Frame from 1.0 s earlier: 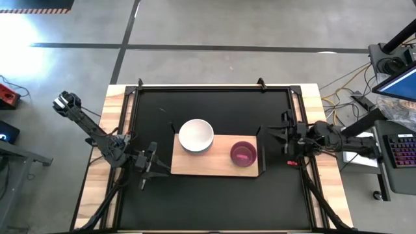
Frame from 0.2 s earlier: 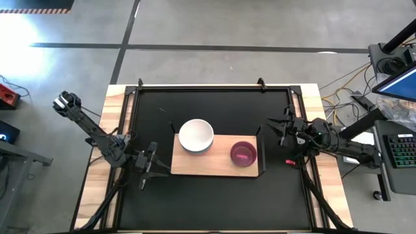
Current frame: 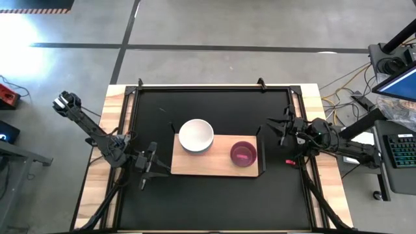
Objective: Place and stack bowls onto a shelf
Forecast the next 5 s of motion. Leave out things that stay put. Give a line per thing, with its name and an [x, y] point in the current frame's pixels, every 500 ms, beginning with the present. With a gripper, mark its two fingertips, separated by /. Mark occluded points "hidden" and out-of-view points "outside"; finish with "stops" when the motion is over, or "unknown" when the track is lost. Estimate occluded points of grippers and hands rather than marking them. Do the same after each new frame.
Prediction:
wooden shelf with black legs: [216, 155] [216, 155] [215, 149] [215, 145] [215, 143] stops
white-topped bowl stack: [196, 136] [196, 136] [198, 127] [199, 121] [201, 118] stops
maroon bowl: [243, 154] [243, 154] [241, 151] [240, 149] stops
left gripper: [171, 169]/[168, 175] [170, 171]/[167, 177] [168, 156]/[166, 162] [166, 143]/[166, 150] [165, 133]/[166, 139] [163, 126]/[164, 132] [160, 120]/[163, 126] [157, 114]/[161, 120] stops

